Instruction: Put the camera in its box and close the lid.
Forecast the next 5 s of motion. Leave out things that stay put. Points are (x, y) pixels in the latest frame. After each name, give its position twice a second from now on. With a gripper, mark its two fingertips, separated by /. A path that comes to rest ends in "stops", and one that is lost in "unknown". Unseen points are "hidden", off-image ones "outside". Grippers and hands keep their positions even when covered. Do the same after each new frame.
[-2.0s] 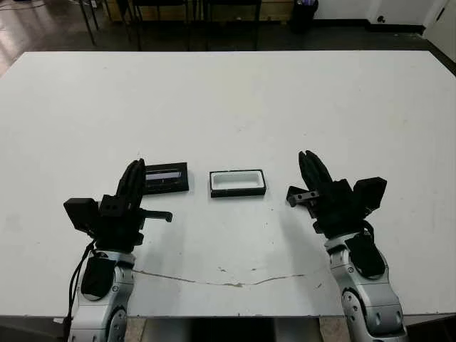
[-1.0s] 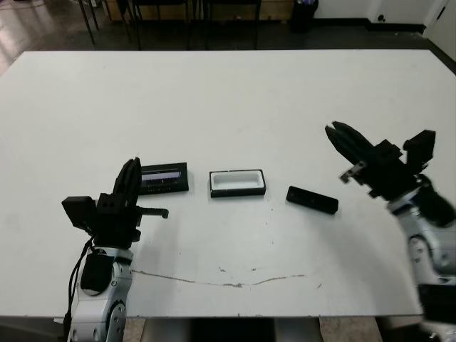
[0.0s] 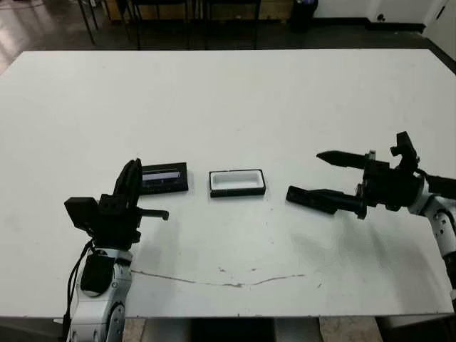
black bar-shaped camera: (312, 200) (312, 200) (312, 200) (312, 198) (313, 195) (308, 191) (285, 180) (263, 170) (244, 162) (240, 169) (237, 175)
left gripper: (133, 160)/(139, 158) (134, 161)/(139, 160) (135, 163)/(141, 162) (135, 165)/(141, 163) (135, 167)/(141, 165) (135, 168)/(141, 166) (137, 168)/(143, 166) (139, 168)/(145, 167) (141, 168)/(147, 167) (142, 170)/(148, 169) (143, 172)/(149, 170)
right gripper: (305, 192)/(316, 155) (307, 198)/(319, 164) (308, 207)/(318, 173) (308, 209)/(316, 178) (307, 206)/(314, 182) (303, 201)/(307, 182) (282, 191)/(284, 171) (261, 181)/(261, 160) (243, 174)/(242, 152) (240, 180)/(238, 157) (237, 185)/(234, 163)

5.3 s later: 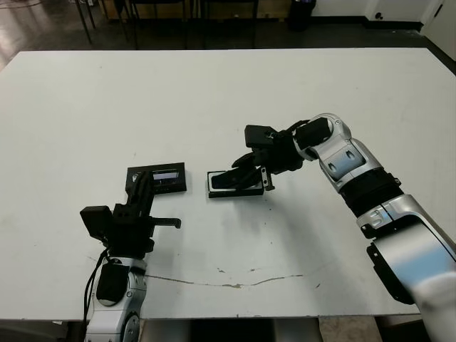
black box lid: (158, 178) (158, 178) (158, 178) (158, 178) (158, 178) (158, 178) (158, 178) (158, 180) (161, 189) (164, 196) (166, 197)
left gripper: (144, 172)/(150, 171) (143, 172)/(149, 171) (142, 172)/(148, 171) (141, 171)/(147, 169) (118, 145)/(125, 144) (116, 86)/(123, 89) (141, 112)/(145, 115) (139, 150)/(142, 153) (137, 182)/(138, 186) (132, 180)/(134, 183) (127, 168)/(134, 174)
right gripper: (235, 188)/(232, 166) (232, 187)/(226, 163) (235, 186)/(229, 150) (247, 155)/(261, 108) (269, 139)/(296, 104) (286, 147)/(296, 136) (291, 154)/(296, 147) (292, 158)/(298, 150) (295, 159)/(300, 152) stops

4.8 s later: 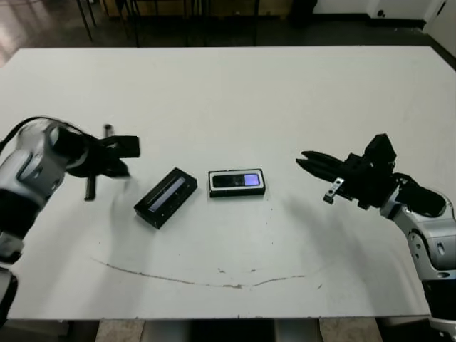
black box lid: (166, 197) (166, 197) (166, 197) (166, 197) (166, 197) (166, 197) (167, 198) (173, 197) (175, 189) (182, 155) (198, 154)
left gripper: (128, 173)/(130, 177) (126, 160)/(140, 169) (124, 147)/(150, 161) (133, 159)/(167, 181) (143, 177)/(185, 204) (147, 193)/(190, 215) (147, 196)/(189, 214) (155, 192)/(185, 207) (154, 182)/(189, 200) (162, 144)/(191, 171) (182, 139)/(198, 168)
right gripper: (296, 160)/(301, 152) (296, 162)/(302, 154) (297, 163)/(303, 156) (297, 165)/(302, 157) (296, 165)/(302, 158) (297, 166)/(302, 159) (297, 169)/(302, 161) (297, 170)/(303, 163) (298, 171)/(303, 163) (299, 168)/(305, 160) (305, 167)/(311, 159)

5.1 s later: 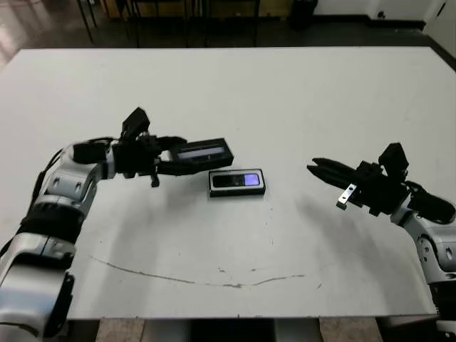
black box lid: (202, 155) (208, 164) (211, 166) (217, 173) (227, 178) (239, 180) (246, 182) (241, 182) (238, 182) stops
left gripper: (187, 140)/(199, 170) (192, 153)/(207, 182) (195, 154)/(208, 182) (201, 163)/(213, 193) (210, 168)/(221, 201) (222, 167)/(231, 201) (229, 166)/(236, 201) (232, 165)/(239, 202) (205, 159)/(207, 205) (200, 151)/(205, 190) (224, 144)/(238, 163)
right gripper: (306, 167)/(312, 159) (308, 165)/(313, 158) (308, 166)/(313, 159) (309, 168)/(314, 160) (310, 168)/(315, 160) (314, 169)/(319, 162) (317, 174)/(322, 167) (318, 176)/(323, 169) (314, 175)/(319, 169) (311, 171)/(316, 164) (311, 163)/(316, 156)

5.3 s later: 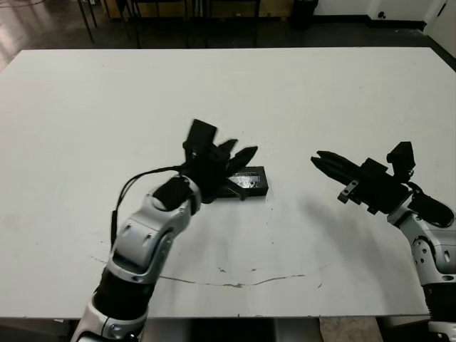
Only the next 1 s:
left gripper: (238, 140)/(258, 147) (234, 169)/(240, 175) (228, 177)/(235, 181)

